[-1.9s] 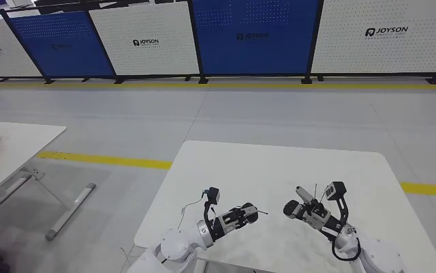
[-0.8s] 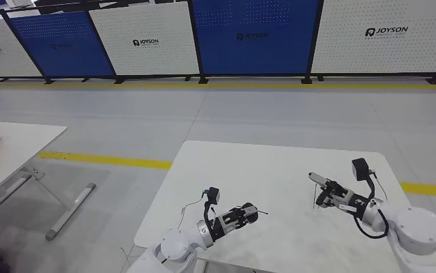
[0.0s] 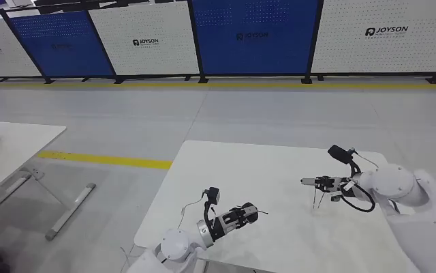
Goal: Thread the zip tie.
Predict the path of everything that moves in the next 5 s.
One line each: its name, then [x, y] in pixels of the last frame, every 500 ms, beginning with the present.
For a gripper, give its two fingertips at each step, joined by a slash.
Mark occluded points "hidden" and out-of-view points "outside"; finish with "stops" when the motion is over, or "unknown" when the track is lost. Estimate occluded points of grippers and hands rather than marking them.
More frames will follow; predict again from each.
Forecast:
robot's right gripper: [301, 181]/[331, 194] [299, 183]/[326, 195] [299, 189]/[324, 200] [304, 183]/[335, 192] [302, 184]/[334, 193] [303, 184]/[335, 195] [309, 186]/[332, 195] [313, 190]/[333, 199] [315, 191]/[332, 199] [316, 193]/[329, 199] [316, 194]/[328, 200]

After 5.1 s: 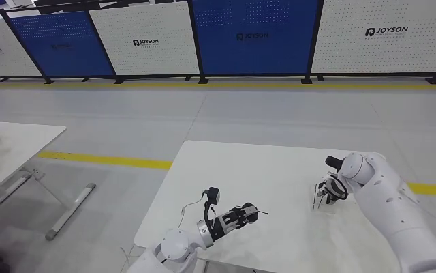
black zip tie: [322, 198] [322, 198] [322, 198] [324, 197] [325, 197] [326, 195] [327, 193] [328, 191] [330, 188] stops
robot's right gripper: [316, 194]/[327, 200] [316, 195]/[328, 200] [318, 197]/[326, 200] [320, 197]/[325, 199] [322, 197]/[323, 197] [321, 195]/[322, 195] [324, 192]/[324, 192] [324, 193]/[325, 193] [325, 191]/[325, 192] [331, 184]/[332, 184] [330, 183]/[330, 183]

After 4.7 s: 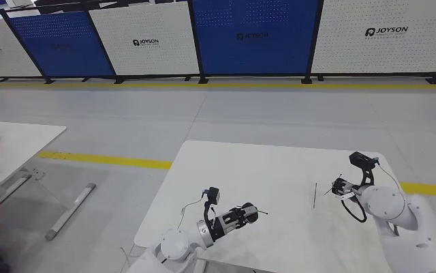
black zip tie: [333, 185] [330, 187] [326, 189] [322, 192] [317, 195] [315, 200] [310, 206] [311, 202] [310, 205] [309, 207] [309, 208]
black zip tie: [253, 210] [253, 210] [253, 210] [253, 210] [253, 210] [253, 210] [253, 209] [255, 203] [258, 205] [260, 207] [262, 209]
robot's left gripper: [258, 207]/[258, 206] [258, 207]/[258, 206] [258, 207]/[258, 206] [258, 207]/[258, 206] [258, 207]/[258, 206] [258, 207]/[258, 206] [258, 207]/[258, 206] [261, 200]/[261, 200] [264, 201]/[264, 201] [266, 202]/[266, 202] [268, 206]/[268, 206]
robot's right gripper: [332, 184]/[332, 184] [330, 185]/[331, 185] [324, 190]/[324, 190] [319, 190]/[320, 190] [315, 191]/[316, 192] [309, 201]/[309, 201] [307, 203]/[307, 203] [308, 198]/[308, 198] [309, 198]/[309, 198] [307, 204]/[307, 204] [306, 204]/[307, 204]

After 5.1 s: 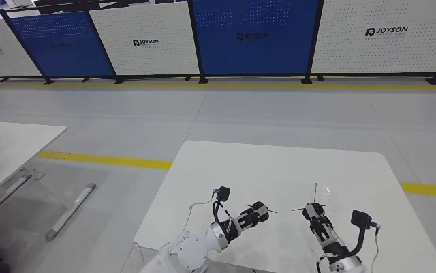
black zip tie: [309, 208] [308, 207] [302, 211] [295, 207] [294, 207] [292, 206] [290, 205] [288, 205] [290, 205] [296, 205] [290, 204]
robot's right gripper: [306, 204]/[307, 204] [305, 204]/[305, 204] [300, 207]/[300, 207] [293, 204]/[293, 204] [293, 203]/[293, 203] [290, 202]/[290, 202] [288, 202]/[289, 202] [286, 201]/[286, 201] [288, 202]/[288, 202] [294, 202]/[294, 202] [288, 200]/[288, 200]

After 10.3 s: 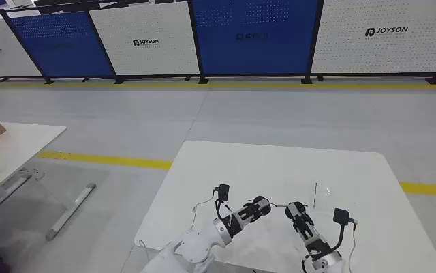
robot's left gripper: [269, 199]/[269, 199] [270, 199]/[270, 199] [271, 200]/[271, 200] [271, 201]/[271, 201] [267, 204]/[274, 200] [270, 204]/[275, 202] [272, 204]/[274, 203] [273, 203]/[273, 203] [275, 206]/[275, 206] [275, 206]/[275, 206] [270, 207]/[278, 204]

